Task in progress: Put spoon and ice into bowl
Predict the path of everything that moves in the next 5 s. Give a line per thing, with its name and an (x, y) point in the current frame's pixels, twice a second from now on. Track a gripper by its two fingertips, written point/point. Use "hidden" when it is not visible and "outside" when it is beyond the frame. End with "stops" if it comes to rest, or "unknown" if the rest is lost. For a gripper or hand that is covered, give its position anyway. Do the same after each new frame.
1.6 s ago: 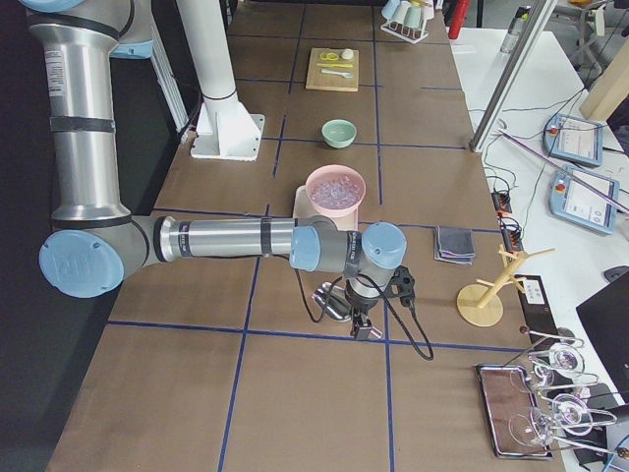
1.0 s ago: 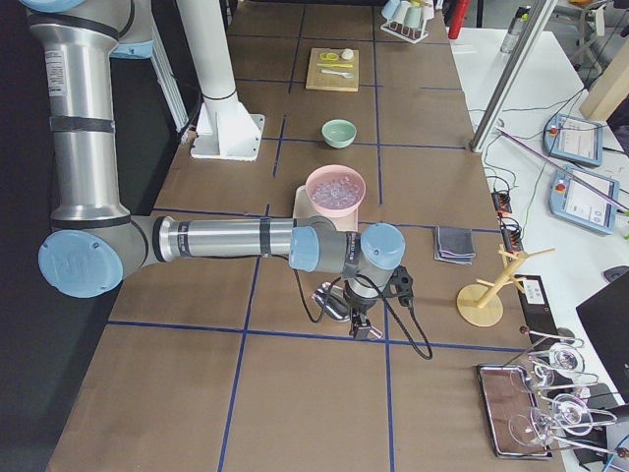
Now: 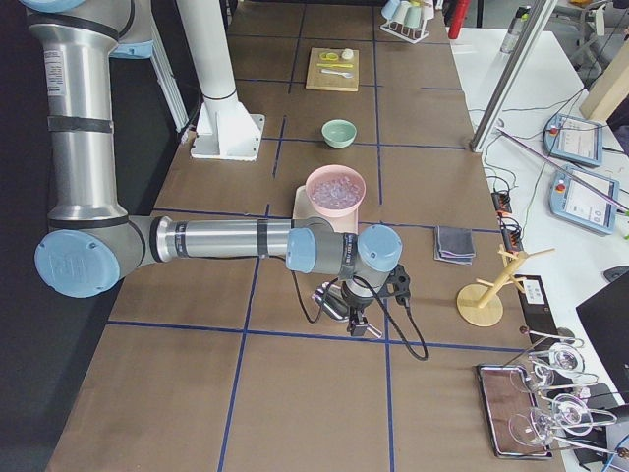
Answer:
white plastic spoon: (338, 74) (338, 74) (338, 74) (338, 74) (338, 74) (338, 74) (339, 74) (334, 91) (327, 114) (329, 121) (331, 129)
robot's left gripper: outside/(336, 2) (339, 18)/(335, 24) (340, 55)/(333, 62) (338, 67)/(330, 75) (337, 71)/(330, 79) (335, 75)/(332, 78) (335, 76)/(334, 78) (332, 94)/(332, 95) (323, 119)/(324, 121) (325, 128)/(325, 130) (327, 124)/(329, 131)
robot's right gripper: (346, 295)/(351, 328) (345, 290)/(351, 324) (345, 288)/(350, 321) (344, 288)/(350, 320) (344, 288)/(350, 321) (344, 288)/(349, 321) (344, 288)/(350, 320) (346, 285)/(352, 318) stops

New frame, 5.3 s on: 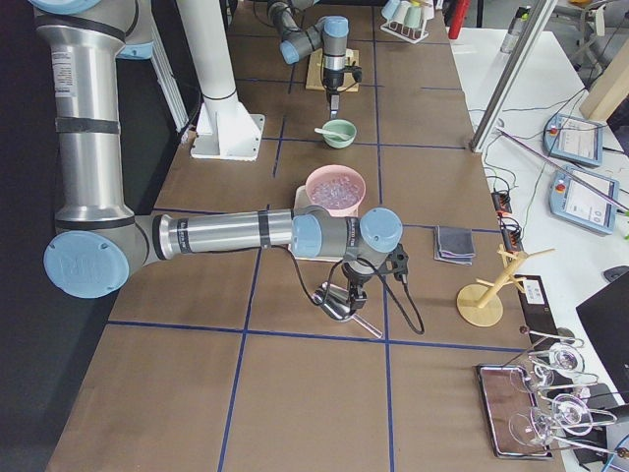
clear ice cube: (334, 196) (334, 196) (334, 196) (334, 196) (334, 196) (334, 196) (334, 196) (335, 193) (339, 173) (337, 153) (336, 144)
robot's left gripper: (328, 113)/(330, 122) (325, 87)/(327, 95) (324, 69)/(325, 76) (325, 66)/(325, 74) (325, 66)/(325, 73) (325, 66)/(325, 73) (325, 66)/(325, 73) (325, 65)/(325, 72) (324, 63)/(325, 70) (323, 58)/(324, 65) (323, 58)/(324, 64)
robot's right gripper: (345, 270)/(350, 302) (343, 212)/(344, 240) (342, 176)/(339, 198) (337, 172)/(337, 193) (330, 176)/(334, 195) (326, 180)/(331, 197) (328, 186)/(333, 199) (331, 190)/(333, 197) (337, 177)/(338, 182) (334, 139)/(334, 144) (335, 125)/(334, 129)

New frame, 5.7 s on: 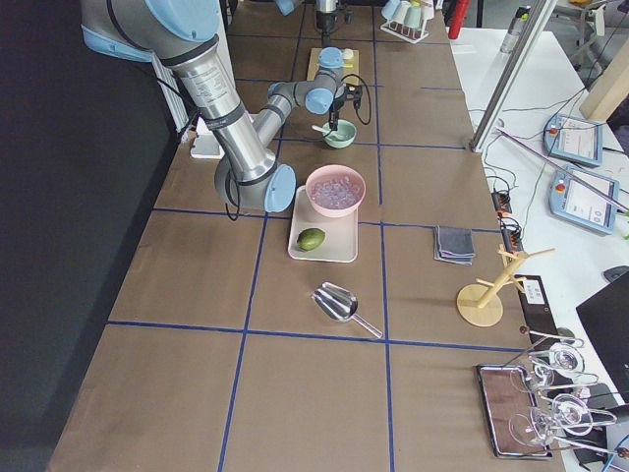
robot's left gripper: (323, 57)/(324, 64) (325, 54)/(326, 61) (328, 39)/(325, 47) (342, 16)/(337, 23) outside/(346, 4) outside/(345, 1) outside outside stops
robot's right gripper: (336, 120)/(335, 130) (344, 121)/(341, 139) (357, 158)/(355, 182) (353, 224)/(353, 252) (341, 287)/(345, 320) (330, 313)/(333, 349) (327, 315)/(331, 352) (324, 317)/(326, 354) stops

